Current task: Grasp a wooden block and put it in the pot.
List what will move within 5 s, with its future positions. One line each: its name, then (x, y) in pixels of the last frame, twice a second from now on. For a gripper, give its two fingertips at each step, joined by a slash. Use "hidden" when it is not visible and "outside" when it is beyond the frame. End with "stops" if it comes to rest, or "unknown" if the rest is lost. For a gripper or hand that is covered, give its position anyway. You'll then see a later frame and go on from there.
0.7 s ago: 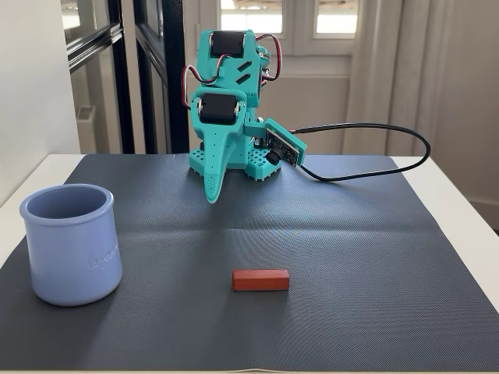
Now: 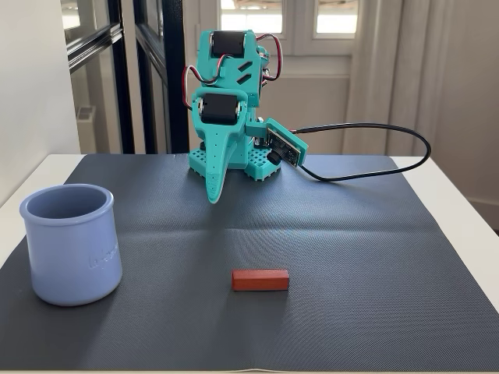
red wooden block: (260, 280) (260, 280) (260, 280) (260, 280) (260, 280) (260, 280) (260, 280) (262, 272) (265, 250) (219, 204) (140, 145)
gripper: (214, 201)/(214, 201) (226, 187)/(226, 187) (257, 197)/(257, 197) (263, 220)/(266, 230) (268, 247)/(270, 264) (260, 261)/(257, 285) (259, 269)/(253, 296) (261, 272)/(257, 285) (260, 267)/(259, 272) (225, 190)/(222, 190) (135, 151)/(128, 149)

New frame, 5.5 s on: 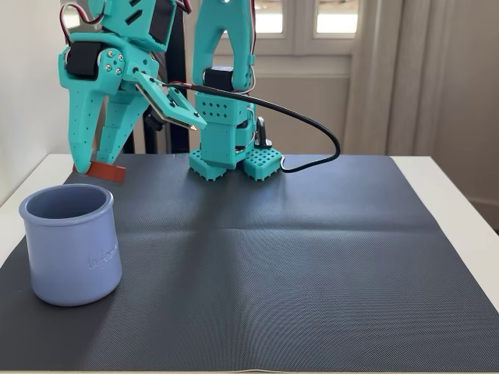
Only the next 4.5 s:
red wooden block: (99, 170) (71, 182) (63, 183) (70, 186) hidden hidden hidden hidden hidden hidden
gripper: (98, 178)/(90, 177) (59, 188)/(51, 186) (70, 191)/(62, 189) (73, 194)/(49, 188) (114, 143)/(113, 142) (190, 75)/(190, 74) (214, 102)/(214, 101) (225, 160)/(225, 159) (230, 188)/(230, 187) (230, 193)/(230, 193)

